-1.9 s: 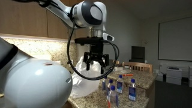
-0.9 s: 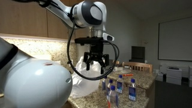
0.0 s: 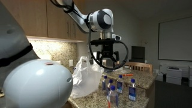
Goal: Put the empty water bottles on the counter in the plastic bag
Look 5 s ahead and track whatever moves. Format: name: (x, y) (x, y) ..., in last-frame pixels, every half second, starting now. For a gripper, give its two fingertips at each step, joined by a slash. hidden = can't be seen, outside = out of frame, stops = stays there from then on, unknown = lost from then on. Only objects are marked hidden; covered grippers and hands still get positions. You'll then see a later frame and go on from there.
clear water bottle with blue cap: (113, 99) (113, 99) (113, 99) (113, 99) (112, 99) (112, 99) (112, 99) (112, 99) (112, 99) (109, 90) (106, 78)
gripper: (114, 68)/(102, 67) (122, 76)/(109, 74) (122, 83)/(111, 82) (119, 89)/(108, 87) (117, 92)/(109, 90) (115, 91)/(112, 90) (117, 88)/(111, 87) (117, 91)/(106, 88) (114, 91)/(108, 89) (113, 90)/(109, 89) (111, 80)/(107, 80)

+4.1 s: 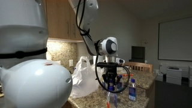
clear water bottle with blue cap: (112, 99) (109, 87) (105, 74) (100, 62) (93, 58) (91, 61) (91, 63) (88, 70) (81, 85) (79, 89) (79, 89)
gripper: (114, 91)/(109, 89) (113, 89)/(109, 88) (109, 75)/(105, 74) (102, 53)/(98, 52) (93, 48)/(90, 48) (92, 54)/(90, 53) (93, 56)/(91, 55) (93, 60)/(91, 59) (95, 58)/(91, 56) (101, 56)/(97, 52) (119, 58)/(113, 56)

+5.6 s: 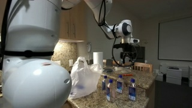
clear water bottle with blue cap: (132, 90) (132, 90) (132, 90) (132, 90) (132, 90) (132, 90) (133, 89) (134, 85) (135, 80) (130, 72) (116, 64)
gripper: (133, 65)/(124, 64) (132, 65)/(124, 64) (137, 70)/(129, 69) (139, 77)/(131, 76) (140, 81)/(131, 80) (138, 82)/(131, 82) (136, 82)/(133, 82) (136, 81)/(133, 81) (136, 74)/(133, 74) (132, 64)/(129, 64) (118, 57)/(115, 58)

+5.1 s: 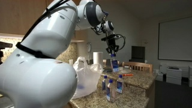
clear water bottle with blue cap: (114, 64) (102, 65) (96, 64) (92, 67) (93, 80) (89, 84) (86, 86) (85, 87) stops
gripper: (115, 57)/(112, 57) (102, 59)/(100, 59) (96, 59)/(93, 59) (92, 57)/(89, 58) (95, 60)/(91, 61) (98, 58)/(90, 60) (106, 53)/(97, 54) (119, 59)/(111, 59) (127, 67)/(120, 65) (128, 69)/(120, 67) (127, 76)/(119, 75)

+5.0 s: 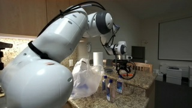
clear water bottle with blue cap: (120, 85) (120, 85) (121, 85) (121, 85) (121, 85) (121, 85) (121, 85) (119, 77) (106, 70) (95, 68) (87, 65)
clear water bottle with blue cap: (106, 84) (106, 84) (106, 84) (106, 84) (106, 84) (106, 84) (106, 84) (106, 84) (103, 84) (101, 85) (104, 84)
gripper: (127, 76)/(119, 75) (125, 80)/(118, 79) (123, 79)/(120, 79) (123, 78)/(120, 77) (125, 76)/(118, 75) (124, 78)/(119, 77) (123, 78)/(120, 78) (121, 71)/(118, 71) (109, 63)/(105, 63) (96, 61)/(93, 61) (89, 58)/(86, 59)

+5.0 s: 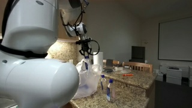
clear water bottle with blue cap: (87, 65) (88, 67) (89, 83) (92, 89) (93, 91) stops
white plastic bag: (85, 80) (85, 80) (85, 82) (87, 84) stops
gripper: (89, 58)/(86, 59) (90, 59)/(86, 60) (97, 60)/(90, 61) (109, 59)/(100, 60) (123, 65)/(113, 65) (124, 76)/(114, 75) (122, 79)/(113, 78) (121, 80)/(112, 80) (118, 76)/(110, 77) (118, 77)/(109, 78) (118, 79)/(109, 80)

